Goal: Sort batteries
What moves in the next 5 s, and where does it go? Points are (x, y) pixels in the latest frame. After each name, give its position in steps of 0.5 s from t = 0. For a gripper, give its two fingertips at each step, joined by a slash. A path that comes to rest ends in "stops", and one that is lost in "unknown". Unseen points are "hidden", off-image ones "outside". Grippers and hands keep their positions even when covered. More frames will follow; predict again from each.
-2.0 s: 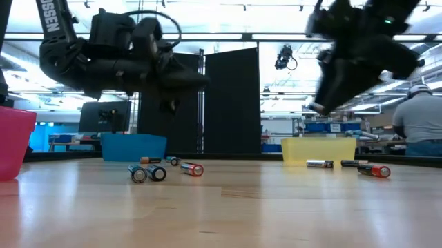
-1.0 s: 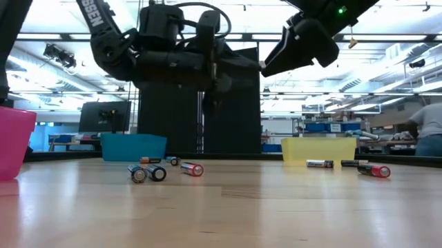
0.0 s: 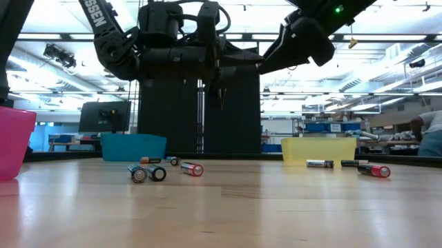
copper-tipped battery: (260, 69) (260, 70) (222, 75) (151, 105) (142, 128) hidden hidden hidden hidden hidden hidden
robot's left gripper: (263, 65)/(264, 58) (262, 67)/(262, 63) (226, 73)/(227, 70) (151, 103)/(153, 102) (142, 130)/(144, 130) (134, 152)/(136, 152) (132, 154)/(136, 155) (139, 133)/(143, 133) (148, 114)/(151, 113) (171, 99)/(171, 95) (166, 98)/(164, 96)
robot's right gripper: (258, 72)/(259, 65) (259, 63)/(260, 56) (280, 74)/(281, 69) (280, 94)/(280, 93) (281, 96)/(281, 96) (282, 97)/(282, 97) (279, 99)/(279, 99) (278, 101)/(279, 101) (281, 104)/(282, 104) (282, 105)/(282, 105) (279, 129)/(280, 129)

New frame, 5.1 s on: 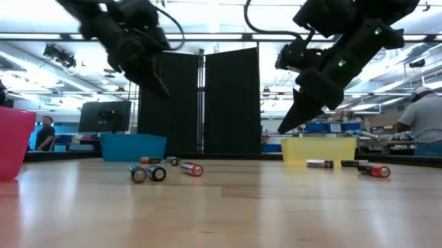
silver battery: (172, 160) (172, 160) (172, 160) (175, 154) (181, 143) (128, 104) (75, 67) hidden hidden hidden hidden
robot's left gripper: (168, 99)/(166, 98) (169, 139)/(167, 139) (174, 155)/(165, 158) (174, 165)/(168, 167) (187, 146)/(185, 147) (158, 93)/(156, 93) (56, 68)/(51, 66) outside outside outside outside
robot's right gripper: (279, 133)/(280, 132) (280, 136)/(281, 135) (281, 137)/(281, 136) (281, 136)/(281, 136) (283, 137)/(283, 137) (282, 137)/(282, 137) (282, 136)/(282, 136) (279, 134)/(279, 134) (273, 130)/(273, 129) (265, 122)/(265, 122) (231, 77)/(230, 83)

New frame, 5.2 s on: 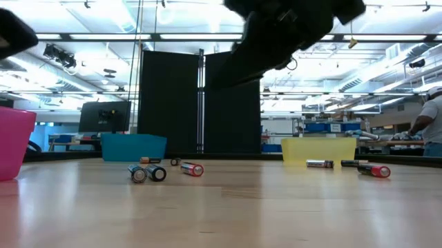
black battery: (156, 173) (156, 173) (155, 173) (154, 173) (153, 172) (173, 140) (227, 94) (268, 101) (275, 112) (266, 110) (232, 91)
robot's left gripper: outside outside outside outside outside outside (63, 29)/(62, 28) (120, 48)/(120, 48) (173, 69)/(173, 69) (215, 70)/(215, 70) (207, 75)/(208, 75)
robot's right gripper: (213, 84)/(209, 90) (169, 123)/(164, 123) (163, 171)/(153, 156) (158, 179)/(150, 169) (157, 179)/(151, 171) (165, 146)/(162, 141) (231, 88)/(239, 86) (269, 111)/(279, 109) (281, 120)/(289, 119) (252, 110)/(259, 117) (215, 70)/(214, 86)

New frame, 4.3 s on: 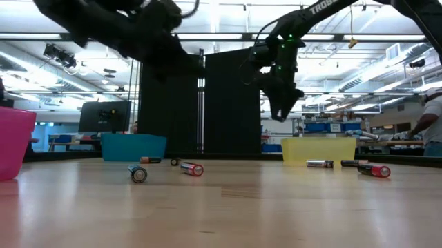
black battery: (279, 118) (246, 99) (212, 79) (207, 76) (205, 76) (202, 69) (175, 87) (148, 105) hidden hidden hidden
robot's left gripper: (207, 74)/(207, 74) (212, 77)/(212, 77) (209, 71)/(211, 74) (207, 70)/(210, 75) (211, 73)/(212, 75) (207, 63)/(208, 64) (182, 74)/(184, 74) (150, 110)/(152, 109) (143, 134)/(144, 134) (141, 148)/(143, 148) (138, 148)/(141, 148)
robot's right gripper: (273, 117)/(281, 119) (223, 82)/(223, 97) (213, 65)/(211, 81) (210, 59)/(206, 74) (207, 55)/(203, 72) (216, 31)/(210, 52) (245, 56)/(246, 59) (259, 103)/(259, 103) (267, 120)/(266, 120) stops

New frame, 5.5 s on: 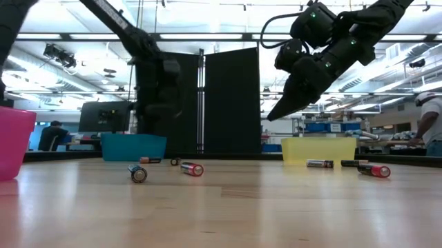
robot's left gripper: (146, 137)/(148, 138) (177, 100)/(178, 99) (189, 76)/(189, 76) (186, 74)/(186, 74) (185, 81)/(185, 81) (185, 82)/(185, 82) (186, 81)/(186, 81) (186, 81)/(186, 81) (186, 81)/(186, 81) (186, 81)/(186, 81) (186, 75)/(186, 74)
robot's right gripper: (268, 118)/(268, 118) (278, 117)/(277, 118) (323, 138)/(323, 138) outside outside outside outside outside outside outside (436, 124)/(401, 118)

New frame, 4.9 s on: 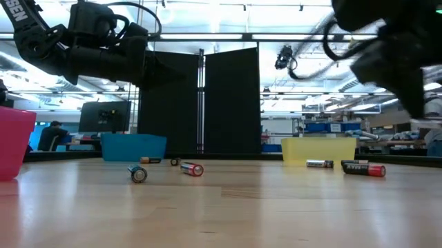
silver battery: (425, 123) (307, 108) (235, 77) (222, 65) (222, 63) (219, 60) (215, 54) (193, 44) (151, 37) (93, 41) (50, 45)
red and black battery: (364, 169) (369, 169) (377, 169) (384, 169) (393, 168) (403, 167) (414, 166) (424, 166) (434, 165) (439, 165) (439, 165)
robot's left gripper: (186, 76)/(186, 76) (187, 72)/(187, 71) (195, 72)/(195, 66) (210, 77)/(210, 61) (224, 71)/(225, 54) (227, 65)/(227, 60) (223, 48)/(223, 43) (201, 43)/(201, 39) (161, 49)/(160, 45) (97, 55)/(93, 50) (5, 73)/outside
robot's right gripper: outside/(429, 123) (314, 114)/(305, 103) (240, 87)/(238, 76) (223, 73)/(223, 62) (221, 72)/(221, 61) (220, 70)/(220, 59) (223, 61)/(225, 49) (225, 88)/(226, 86) (223, 105)/(223, 105) (228, 116)/(228, 116) (228, 117)/(228, 116)

